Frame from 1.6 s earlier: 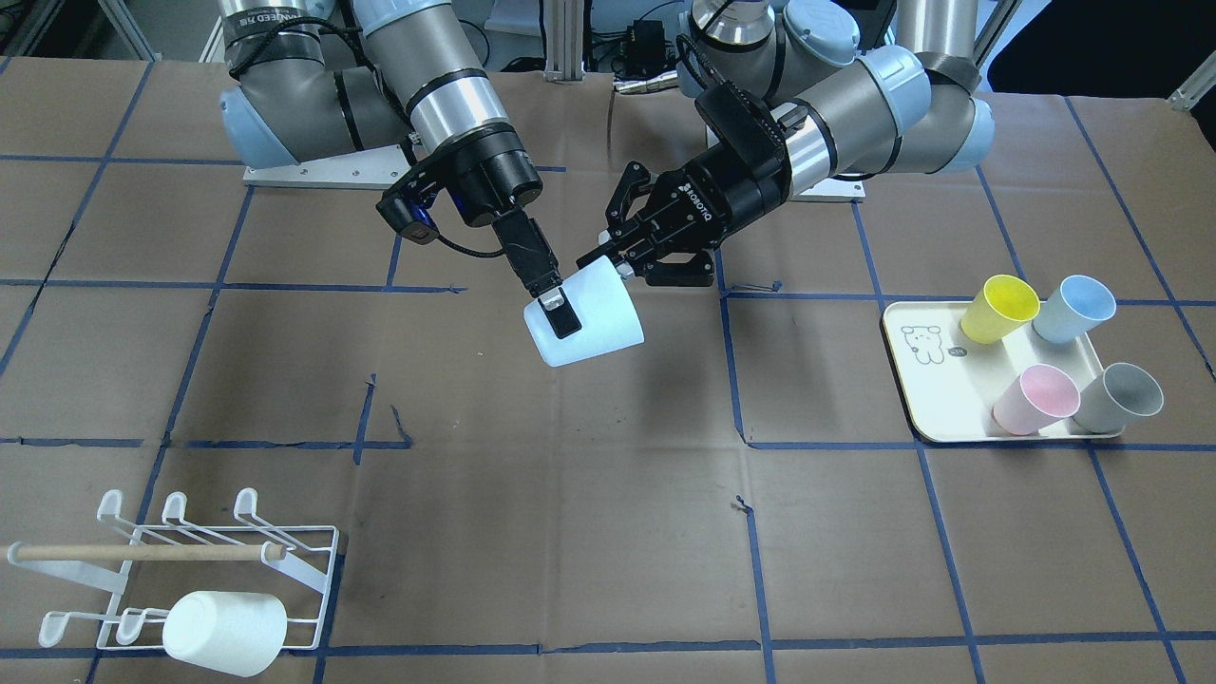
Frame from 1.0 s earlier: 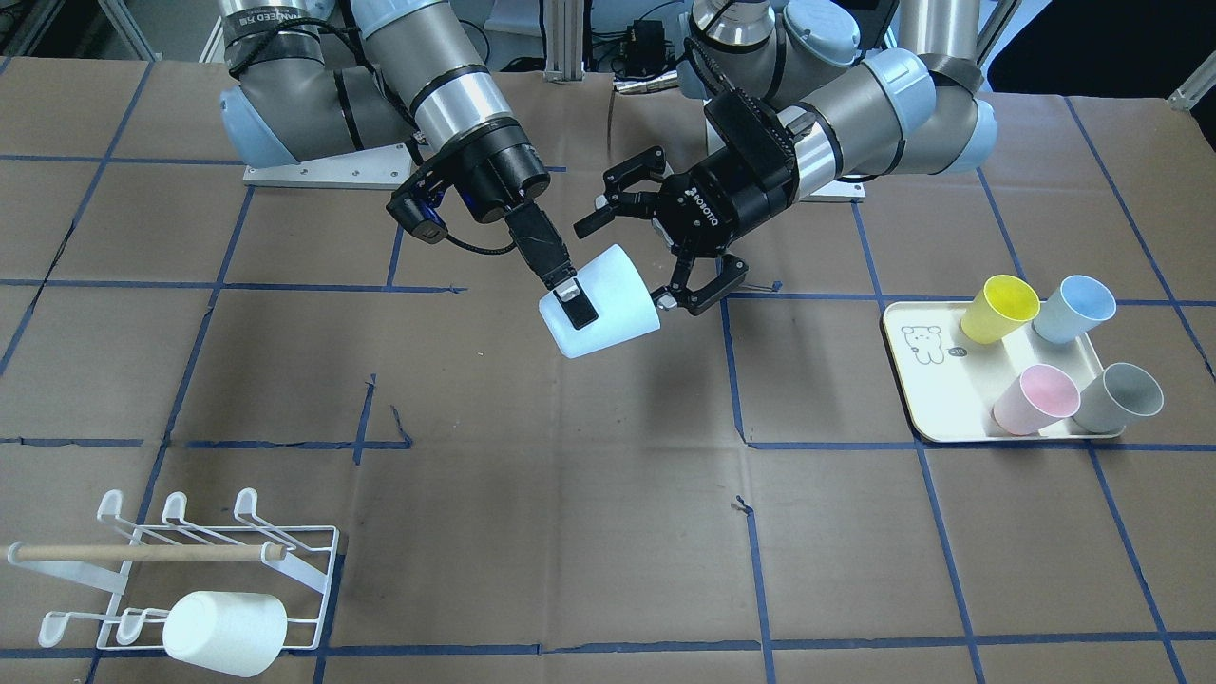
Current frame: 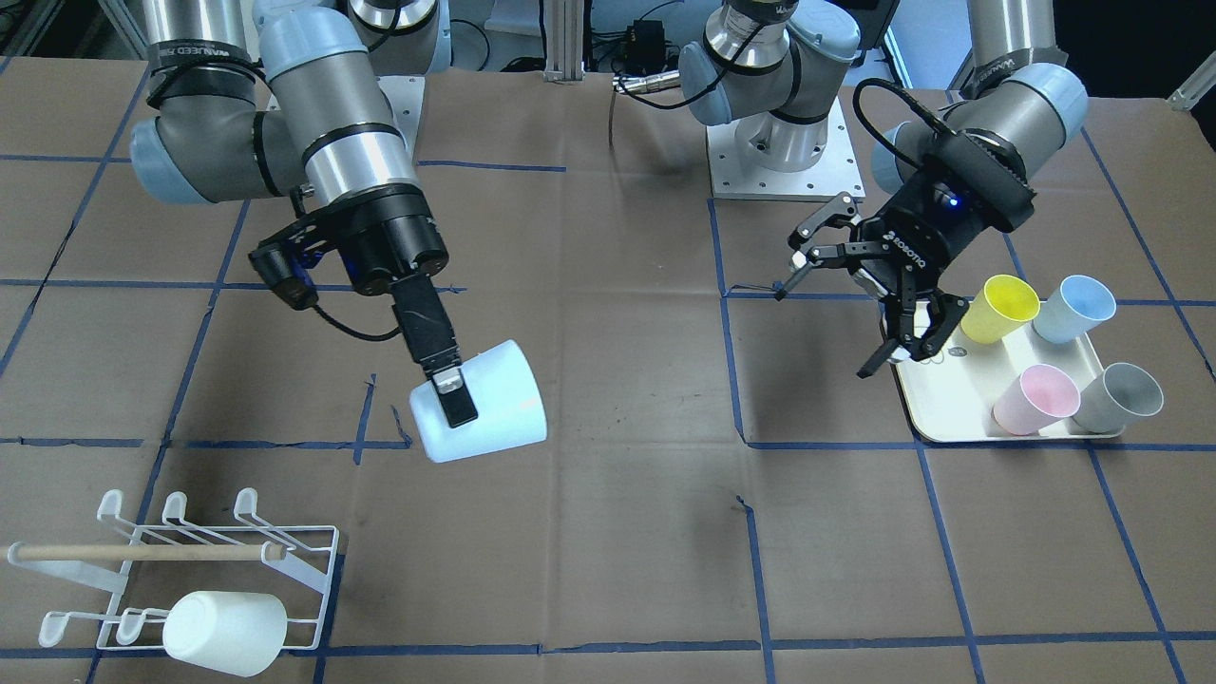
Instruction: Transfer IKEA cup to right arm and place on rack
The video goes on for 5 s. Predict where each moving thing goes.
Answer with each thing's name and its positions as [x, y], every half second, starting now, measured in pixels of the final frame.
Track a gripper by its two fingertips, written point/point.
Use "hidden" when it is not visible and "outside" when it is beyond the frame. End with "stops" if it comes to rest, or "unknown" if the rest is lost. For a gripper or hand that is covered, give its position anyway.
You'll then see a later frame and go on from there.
pale blue IKEA cup: [479, 403] [303, 454] [127, 506] [60, 564] [10, 614] [7, 625] [23, 624] [51, 629] [78, 637] [83, 636] [87, 635]
robot's left gripper: [852, 374]/[777, 302] [947, 443]/[862, 390] [937, 453]/[840, 421] [905, 323]/[812, 307] [887, 222]/[800, 215] [889, 221]/[800, 217] [890, 242]/[800, 238] [888, 248]/[798, 244] [882, 256]/[793, 253] [876, 261]/[786, 257] [879, 267]/[789, 263]
robot's right gripper: [466, 419]/[466, 422] [293, 472]/[269, 481] [142, 518]/[80, 523] [42, 582]/outside outside outside [13, 653]/outside [43, 641]/outside [52, 636]/outside [16, 623]/outside [93, 566]/outside

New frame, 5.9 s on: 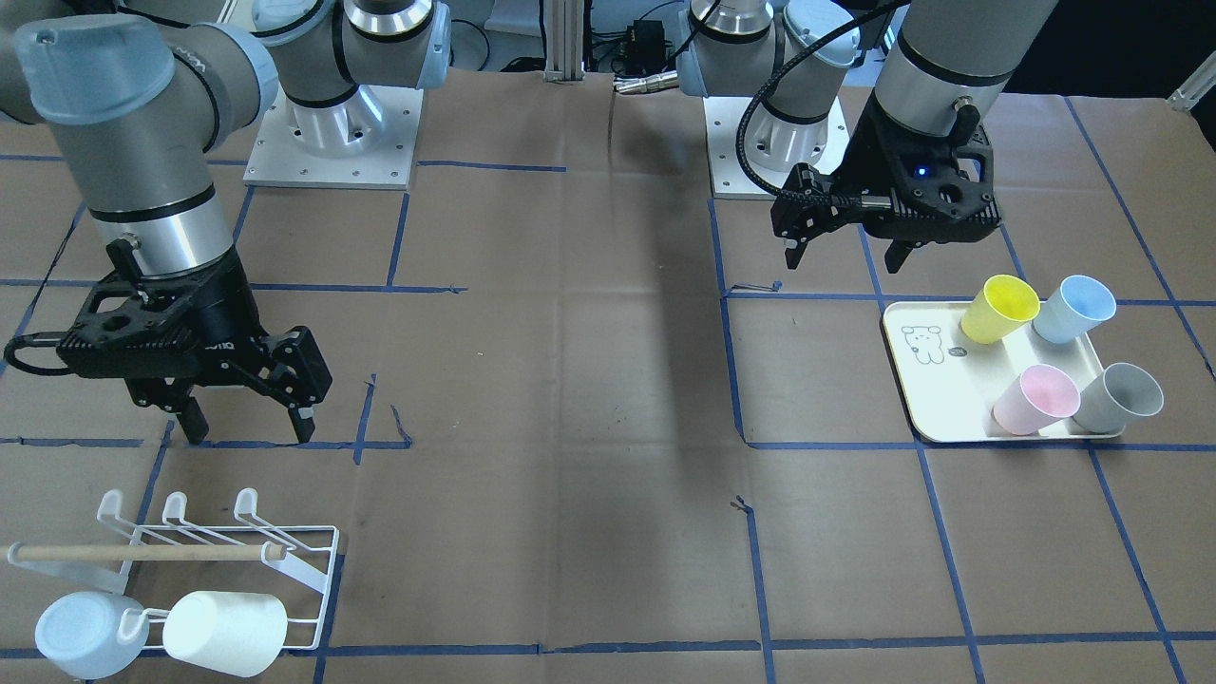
robot's right gripper: [305, 432]/[208, 433] [331, 317]/[238, 315] [362, 251]/[268, 251] [379, 239]/[283, 240] [380, 232]/[286, 232] stops

